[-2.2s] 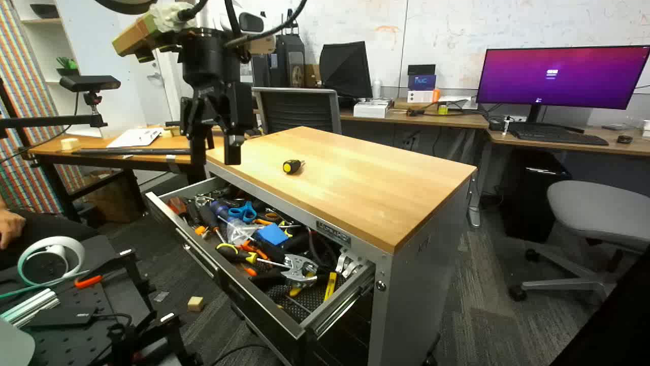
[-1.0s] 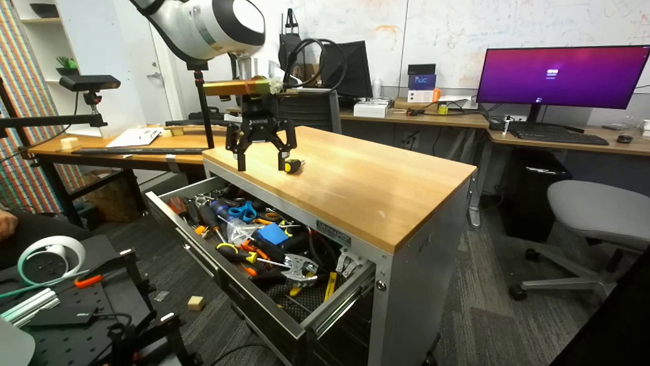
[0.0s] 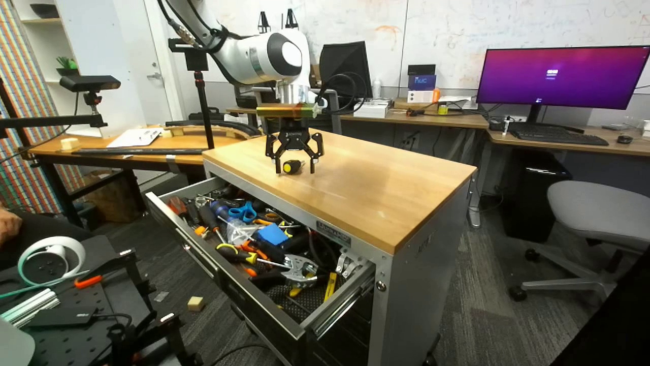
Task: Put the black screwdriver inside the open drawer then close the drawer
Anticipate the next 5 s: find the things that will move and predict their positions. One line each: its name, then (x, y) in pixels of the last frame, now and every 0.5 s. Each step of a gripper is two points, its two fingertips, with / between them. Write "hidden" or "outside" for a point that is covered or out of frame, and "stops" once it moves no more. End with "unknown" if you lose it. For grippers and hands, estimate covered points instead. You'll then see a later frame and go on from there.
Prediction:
black and yellow screwdriver: (294, 166) (293, 166) (284, 174) (274, 183) (253, 210) (243, 233) hidden hidden hidden hidden hidden
black tool drawer: (257, 249) (257, 249) (257, 249) (257, 249) (257, 249) (257, 249) (257, 249) (258, 249) (265, 246) (271, 243) (277, 240)
gripper: (312, 174)/(281, 174) (306, 172)/(284, 172) (295, 177)/(282, 178) (285, 190)/(271, 190) (262, 219)/(247, 219) (266, 222)/(231, 221) (263, 248)/(221, 239) (227, 291)/(210, 279) (227, 289)/(226, 288) (251, 276)/(249, 275) (274, 260)/(272, 260)

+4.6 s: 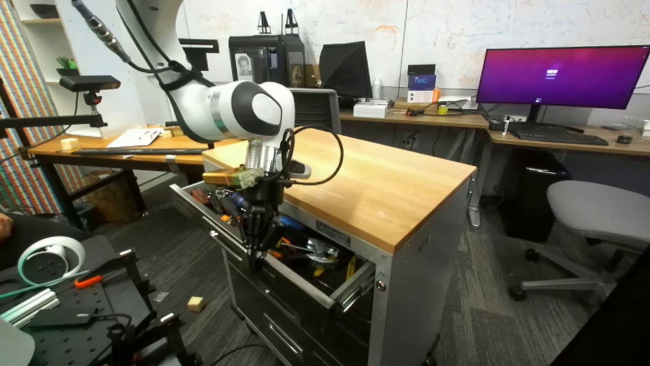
gripper: (257, 271)/(256, 271) (275, 259)/(273, 259) (277, 258)/(276, 257) (277, 257)/(276, 257) (267, 246)/(265, 246) (277, 229)/(263, 228) (285, 221)/(276, 220) (285, 225)/(284, 225) (279, 223)/(278, 223) (279, 221)/(278, 221) (287, 214)/(286, 214)

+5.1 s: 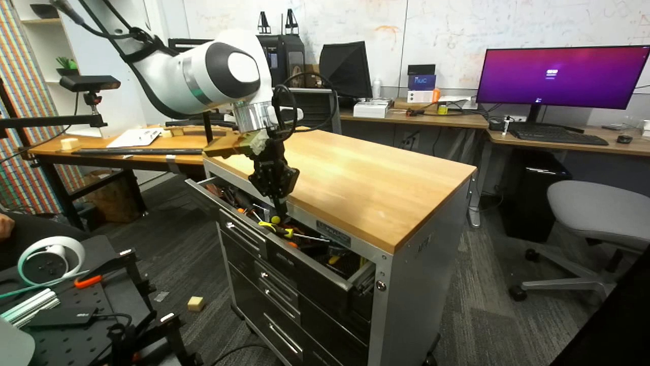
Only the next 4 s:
black tool drawer: (281, 238) (281, 238) (281, 238) (282, 236) (288, 230) stops
gripper: (285, 214)/(283, 214) (256, 224)/(254, 224) (254, 241)/(252, 241) (259, 246)/(258, 246) (276, 237)/(274, 237) (279, 232)/(278, 231) (278, 223)/(277, 222) (281, 214)/(280, 213) (279, 206)/(272, 204)

